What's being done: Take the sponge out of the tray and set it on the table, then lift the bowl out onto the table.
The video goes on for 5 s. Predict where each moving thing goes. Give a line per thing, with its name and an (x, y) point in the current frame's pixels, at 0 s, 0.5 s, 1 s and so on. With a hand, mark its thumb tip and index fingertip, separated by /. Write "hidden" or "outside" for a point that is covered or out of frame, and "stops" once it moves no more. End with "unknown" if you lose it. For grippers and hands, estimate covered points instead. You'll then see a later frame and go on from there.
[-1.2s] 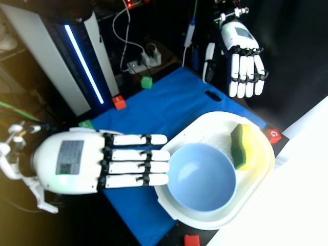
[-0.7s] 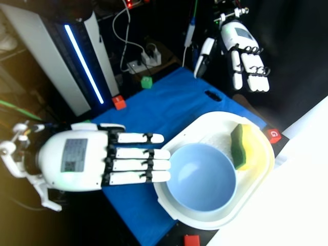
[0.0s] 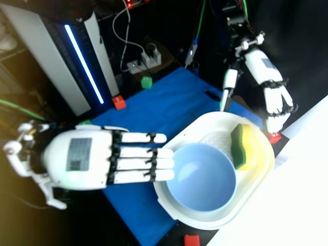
yellow and green sponge: (242, 147) (242, 147) (240, 147) (237, 142) (237, 128) (228, 92) (192, 81) (173, 81) (162, 84) (167, 93) (167, 93)
left robot hand: (128, 132)/(167, 138) (130, 130)/(166, 139) (131, 131)/(167, 140) (131, 132)/(167, 141) (132, 132)/(166, 143) (128, 134)/(165, 142) (128, 135)/(163, 145) (128, 136)/(162, 146) (128, 137)/(162, 146) (128, 136)/(161, 146) (128, 125)/(171, 133)
right robot hand: (221, 111)/(271, 132) (227, 125)/(267, 147) (227, 132)/(252, 149) (227, 131)/(246, 145) (230, 119)/(247, 130) (221, 80)/(245, 90) (192, 70)/(198, 79) (176, 72)/(177, 82) (166, 76)/(166, 87) (160, 75)/(165, 97) (175, 72)/(198, 91)

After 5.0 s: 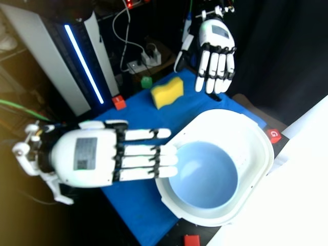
light blue bowl: (203, 175) (203, 175) (203, 175) (203, 175) (204, 177) (207, 180) (209, 184) (192, 162) (159, 130) (145, 121) (139, 128)
white perforated tray: (214, 168) (214, 168) (214, 168) (214, 168) (213, 168) (211, 170) (208, 171) (208, 171) (208, 171) (208, 171) (211, 173)
left robot hand: (128, 125)/(171, 133) (151, 122)/(197, 131) (173, 132)/(219, 145) (175, 145)/(217, 156) (177, 154)/(214, 163) (180, 156)/(210, 163) (183, 159)/(207, 162) (167, 134)/(189, 135) (131, 111)/(149, 107) (122, 105)/(134, 101) (112, 109)/(145, 120)
right robot hand: (175, 72)/(198, 91) (174, 69)/(200, 87) (171, 72)/(196, 90) (171, 73)/(195, 90) (170, 74)/(195, 91) (170, 74)/(194, 92) (171, 75)/(194, 93) (174, 73)/(199, 89) (180, 67)/(210, 79) (183, 66)/(213, 75) (181, 66)/(211, 77)

